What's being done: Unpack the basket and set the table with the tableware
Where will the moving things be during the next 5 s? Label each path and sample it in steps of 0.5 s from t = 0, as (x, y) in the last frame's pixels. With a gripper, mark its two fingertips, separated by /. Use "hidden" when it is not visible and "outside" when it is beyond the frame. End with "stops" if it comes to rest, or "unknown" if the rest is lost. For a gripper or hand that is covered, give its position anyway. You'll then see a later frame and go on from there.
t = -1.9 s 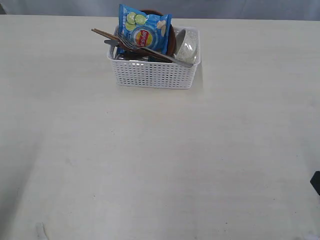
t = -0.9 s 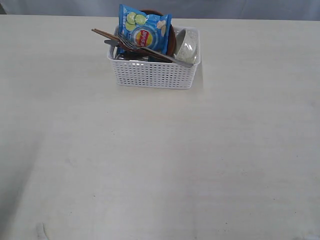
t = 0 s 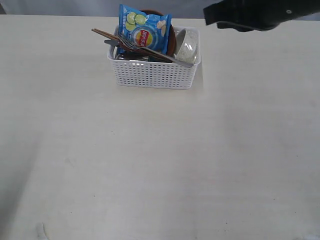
metal fork: (153, 52) (153, 52) (153, 52) (153, 52) (153, 52) (157, 26) (129, 25) (70, 94) (83, 112) (90, 123) (89, 123)
robot's right gripper: (220, 23)/(220, 23) (156, 14)/(156, 14) (147, 31)/(147, 31) (145, 43)/(150, 38) (143, 51)/(154, 41) (146, 44)/(147, 42) outside (62, 96)/(64, 96) (87, 110)/(89, 110) (91, 114)/(93, 114) (92, 116)/(94, 116)

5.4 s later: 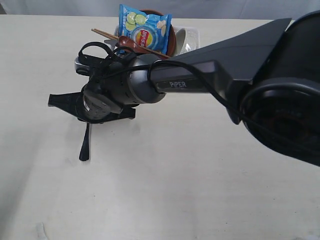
dark red wooden spoon: (142, 49) (142, 49) (142, 49) (142, 49) (142, 49) (142, 49) (143, 49) (147, 44) (167, 39) (205, 60) (242, 82)
blue Lay's chip bag: (143, 32) (143, 32) (143, 32) (143, 32) (143, 32) (143, 32) (147, 33) (153, 34) (161, 36) stops
robot's right gripper: (89, 115)/(92, 116) (78, 112)/(93, 114) (86, 17)/(104, 16) (154, 10)/(167, 4) (135, 32)/(153, 19) (123, 55)/(139, 40) (120, 59)/(136, 43) (123, 47)/(127, 44) outside outside (254, 47)/(259, 47)

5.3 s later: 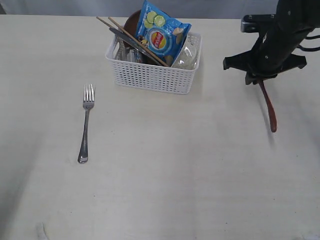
dark red wooden spoon: (264, 95) (262, 109) (260, 112) stops
metal table knife: (138, 47) (138, 47) (138, 47) (138, 47) (138, 47) (138, 47) (145, 40) (159, 27) (183, 15) (237, 16) (258, 60)
wooden chopstick: (131, 42) (131, 42) (131, 42) (131, 42) (131, 42) (132, 42) (140, 34) (157, 21) (184, 11) (239, 12) (260, 55)
wooden chopstick: (138, 42) (138, 42) (138, 42) (138, 42) (138, 42) (138, 43) (144, 35) (158, 20) (186, 9) (240, 7) (260, 50)
robot's right gripper: (248, 81)/(253, 81) (246, 96)/(251, 96) (240, 95)/(256, 94) (228, 11)/(246, 7) (117, 36)/(130, 28) (122, 48)/(133, 39) (127, 39)/(129, 37) (124, 4)/(126, 3) outside outside (248, 68)/(251, 68)

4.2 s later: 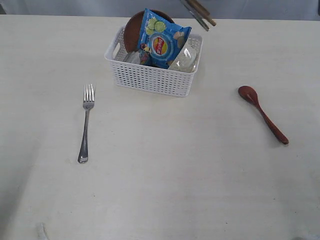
dark red wooden spoon: (261, 113) (261, 113) (261, 113) (267, 113) (271, 113) stops
metal table knife: (193, 11) (266, 20) (252, 87) (250, 102) (259, 100) (253, 103) (250, 103) (250, 103) (250, 102) (248, 102) (245, 102)
wooden chopstick: (195, 7) (268, 15) (254, 82) (251, 96) (260, 94) (255, 100) (254, 101) (254, 101) (254, 98) (252, 94) (249, 95)
wooden chopstick: (197, 4) (269, 10) (254, 77) (253, 92) (261, 90) (258, 97) stops
robot's right gripper: outside (243, 3)/(246, 2) (238, 84)/(240, 84) (236, 90)/(239, 90) (250, 86)/(252, 86) (243, 86)/(257, 87) (243, 81)/(258, 82) (239, 94)/(255, 95) (239, 107)/(255, 108) (236, 103)/(251, 105) (235, 100)/(249, 101)

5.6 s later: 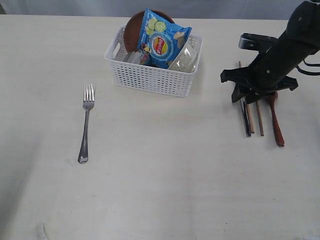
metal table knife: (242, 103) (242, 103) (242, 103) (242, 103) (242, 103) (242, 103) (243, 103) (243, 103) (245, 94) (220, 60) (127, 80)
robot's right gripper: (232, 100)/(246, 101) (231, 88)/(246, 90) (231, 100)/(245, 101) (231, 100)/(245, 101) (233, 101)/(248, 102) (230, 102)/(245, 102) (235, 103)/(250, 102) (236, 105)/(248, 105) (241, 99)/(246, 99) (218, 55)/(223, 55) (111, 89)/(118, 88)

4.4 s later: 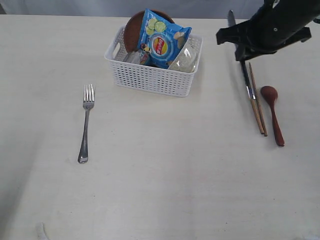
metal table knife: (242, 56) (134, 75) (99, 99) (64, 124) (67, 124) stops
robot's right gripper: (235, 57)/(240, 57) (131, 80)/(137, 79) (48, 107)/(55, 106) (60, 123)/(66, 124) (67, 122)/(73, 123) (68, 124)/(73, 124) (54, 115)/(73, 117) (98, 101)/(100, 100) (96, 136)/(96, 136) (92, 144)/(92, 144) (90, 146)/(90, 146)

